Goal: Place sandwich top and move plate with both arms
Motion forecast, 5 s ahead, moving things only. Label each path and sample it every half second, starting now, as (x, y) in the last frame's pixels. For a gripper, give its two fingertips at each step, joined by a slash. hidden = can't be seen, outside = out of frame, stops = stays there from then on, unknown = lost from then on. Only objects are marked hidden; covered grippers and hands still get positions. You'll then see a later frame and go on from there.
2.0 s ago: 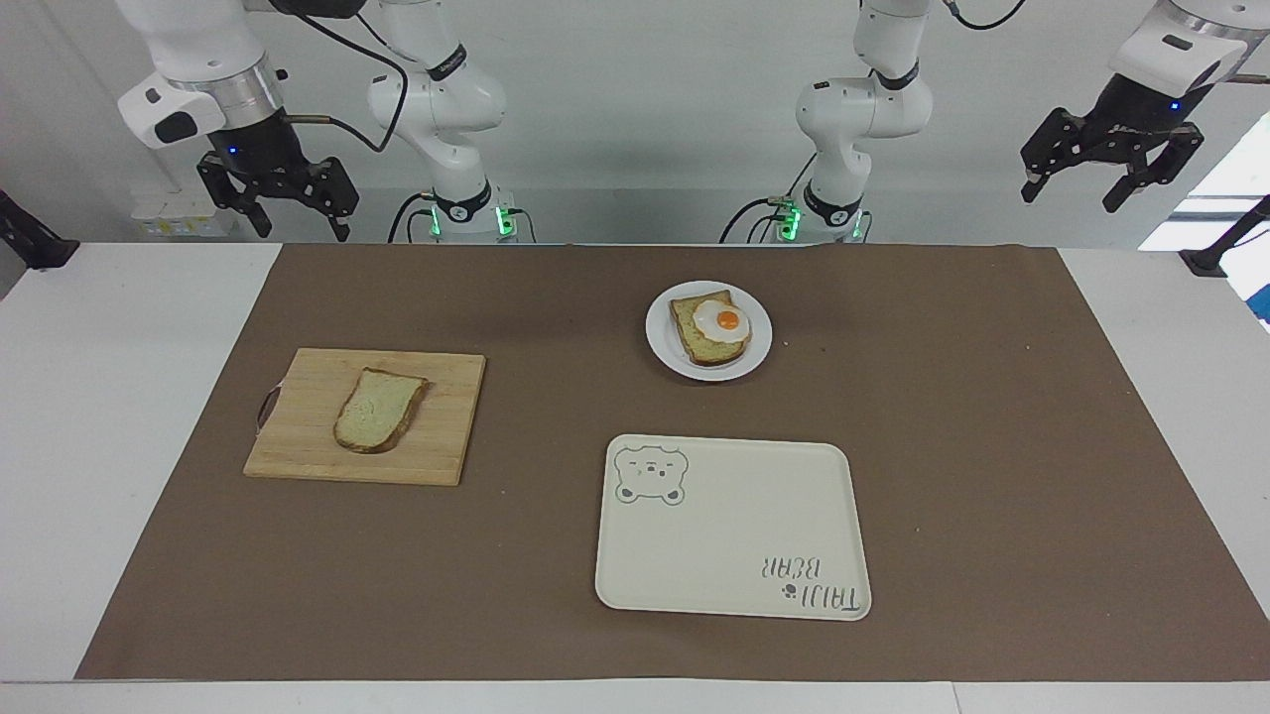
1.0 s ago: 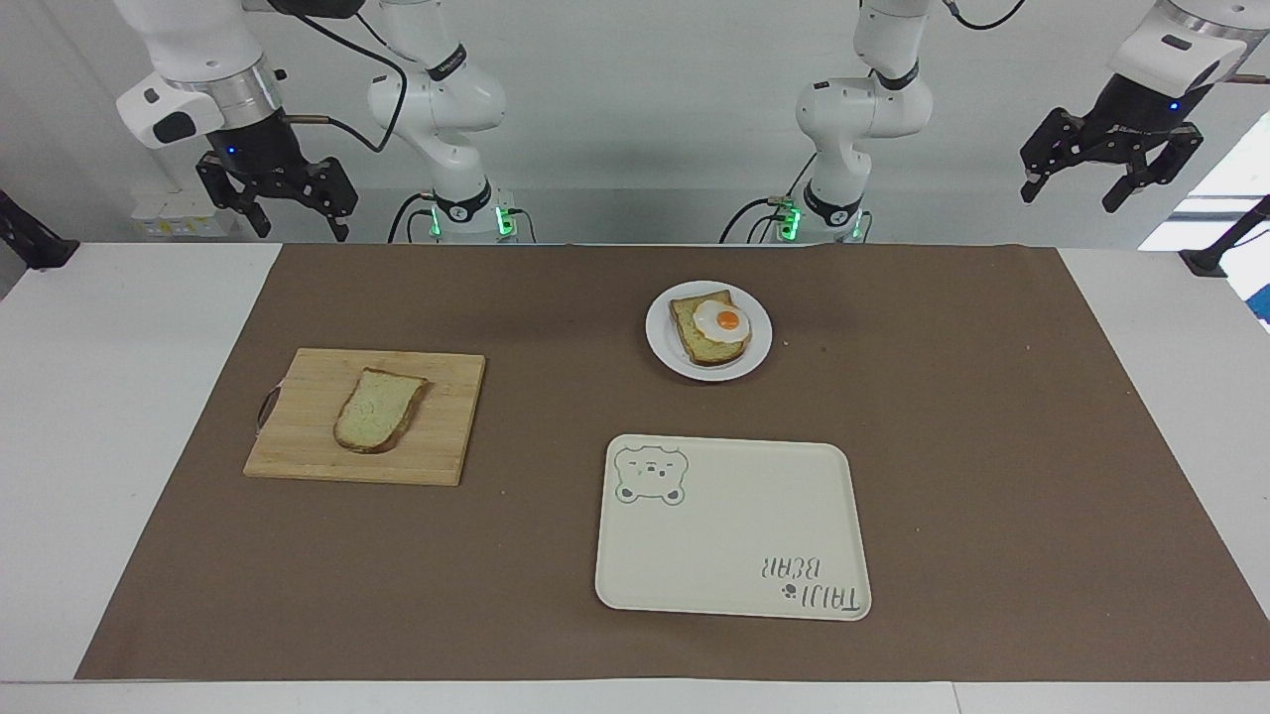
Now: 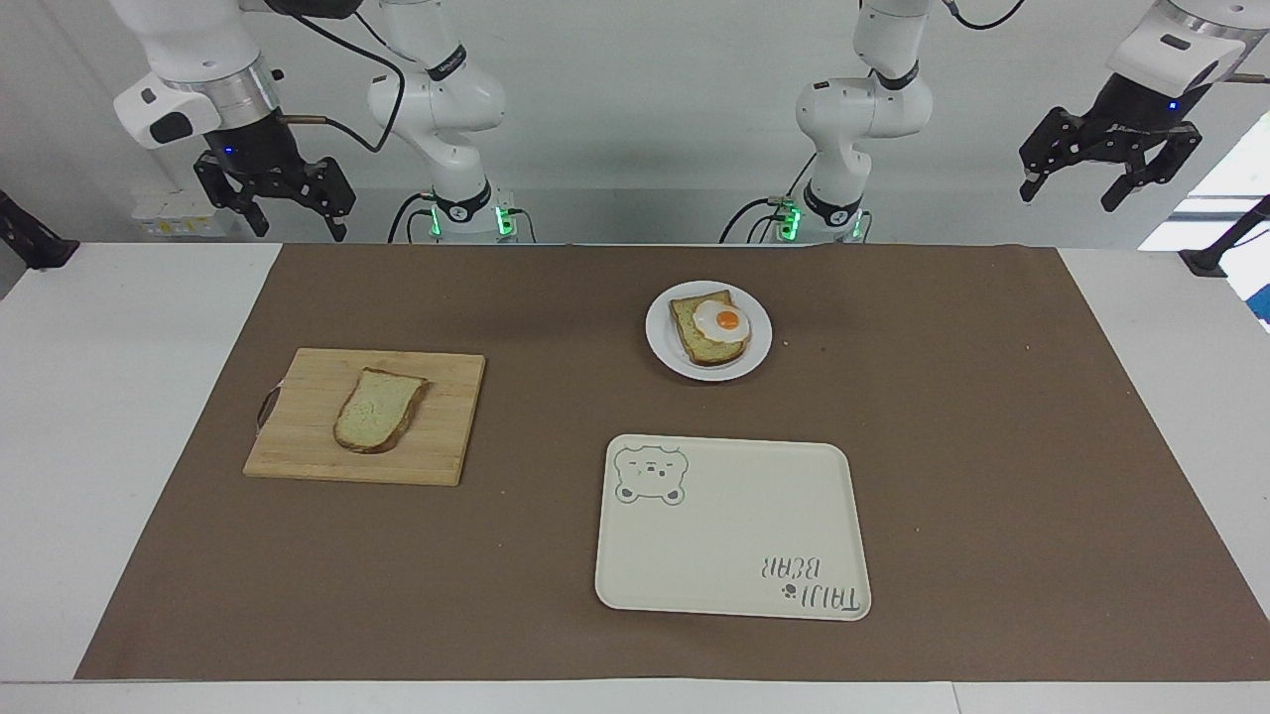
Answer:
robot's right gripper: (266, 231)/(338, 236) (266, 231)/(338, 236) (266, 231)/(338, 236) (265, 231)/(337, 236) (265, 232)/(338, 237) (278, 254)/(345, 256) (291, 295)/(357, 294) (288, 381)/(347, 377) (317, 412)/(371, 410) (316, 409)/(367, 405) (329, 408)/(375, 405)

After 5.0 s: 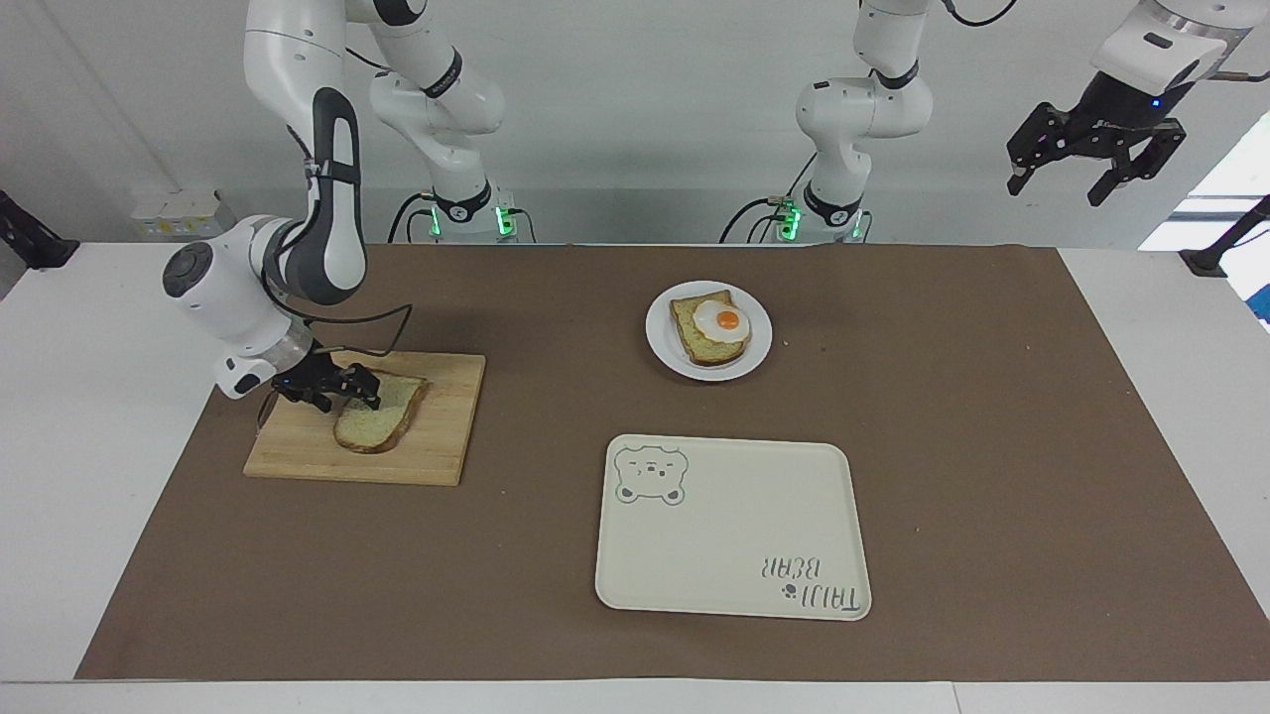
plain bread slice: (379, 409) (383, 410) (393, 412) (407, 403) (440, 375) (521, 354) (609, 339) (673, 329) (708, 323) stops
robot's right gripper: (328, 408)/(375, 405) (347, 410)/(362, 409) (361, 411)/(364, 410) (373, 403)/(377, 402) (407, 373)/(411, 372) (490, 351)/(494, 350) (604, 335)/(608, 333) (648, 325)/(651, 323) (687, 320)/(690, 319) (688, 322)/(691, 321) (657, 337)/(693, 326)

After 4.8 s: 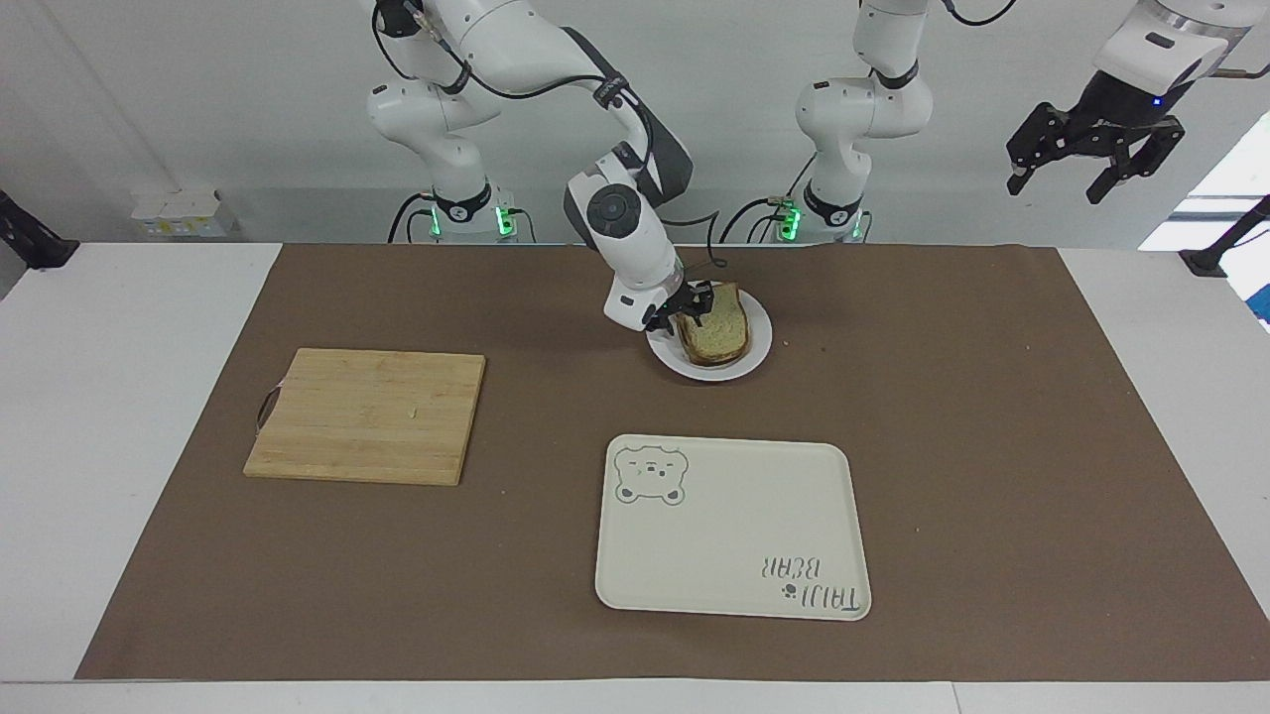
robot's left gripper: (1017, 190)/(1091, 197) (1011, 190)/(1084, 198) (961, 193)/(1024, 208) (900, 233)/(952, 251) (839, 271)/(882, 289) (790, 297)/(827, 314) (775, 307)/(802, 325) (764, 320)/(784, 338) (756, 323)/(771, 337) (748, 323)/(759, 334) (746, 324)/(747, 325)
robot's right gripper: (673, 331)/(695, 324) (601, 354)/(654, 339) (533, 352)/(592, 342) (476, 341)/(540, 335) (382, 316)/(447, 321) (334, 271)/(400, 278) (268, 233)/(335, 239) (274, 230)/(345, 236) stops

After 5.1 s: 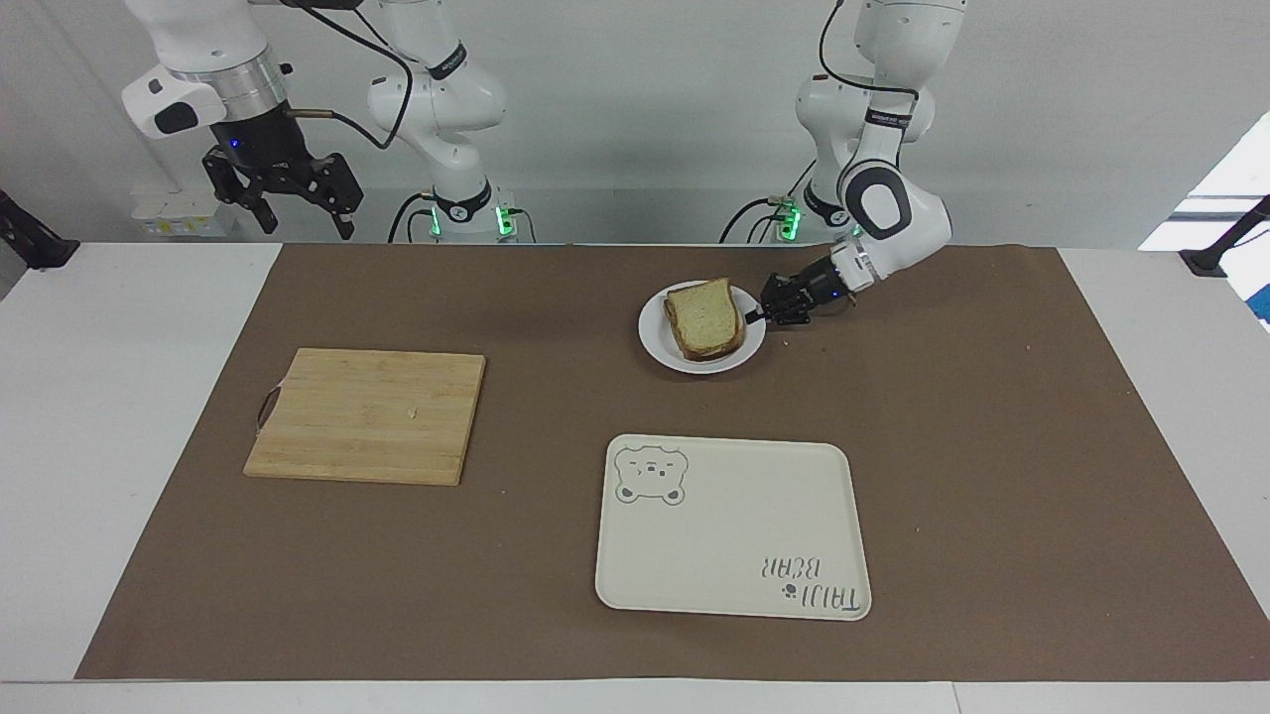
plain bread slice: (702, 315) (713, 328) (730, 379) (744, 444) (731, 496) (718, 516) (709, 521) stops
white round plate: (701, 327) (711, 338) (729, 391) (744, 456) (732, 509) (720, 529) (711, 532) stops
bread slice with fried egg: (702, 323) (713, 334) (730, 385) (744, 450) (732, 502) (720, 521) (711, 525) stops
robot's left gripper: (747, 324)/(748, 325) (757, 333)/(758, 334) (768, 368)/(769, 368) (808, 445)/(809, 446) (781, 495)/(782, 496) (780, 510)/(782, 510) (757, 512)/(789, 519) (816, 458)/(873, 474) (904, 355)/(979, 368) (966, 220)/(1044, 230) (1028, 173)/(1105, 183)

